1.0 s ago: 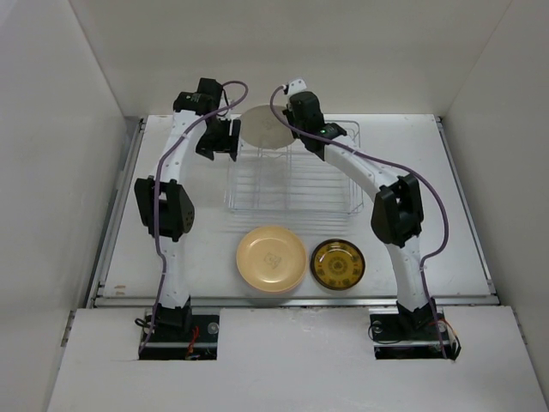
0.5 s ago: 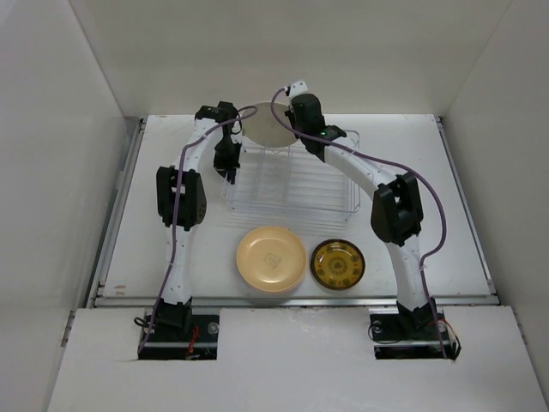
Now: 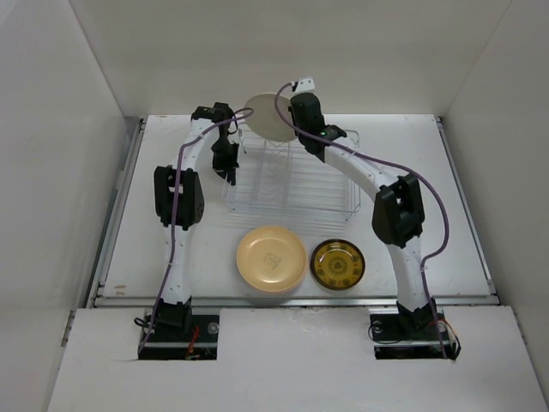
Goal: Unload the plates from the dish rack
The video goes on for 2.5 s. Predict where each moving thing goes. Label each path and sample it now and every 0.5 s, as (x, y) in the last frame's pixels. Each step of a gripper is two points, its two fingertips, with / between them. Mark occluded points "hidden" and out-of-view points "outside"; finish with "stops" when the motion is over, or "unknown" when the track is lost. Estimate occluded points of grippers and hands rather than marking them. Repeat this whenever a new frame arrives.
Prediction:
cream plate: (270, 118) (286, 119) (281, 205) (274, 257) stops
robot's left gripper: (233, 184)/(235, 184) (233, 184)/(235, 184) (232, 185)/(235, 184) (224, 183)/(238, 182) (204, 157)/(227, 157) (99, 152)/(137, 146)
robot's right gripper: (307, 118)/(307, 118) (321, 127)/(321, 127) (317, 244)/(317, 244) (297, 250)/(310, 246) (334, 188)/(365, 189) (453, 176)/(485, 200)

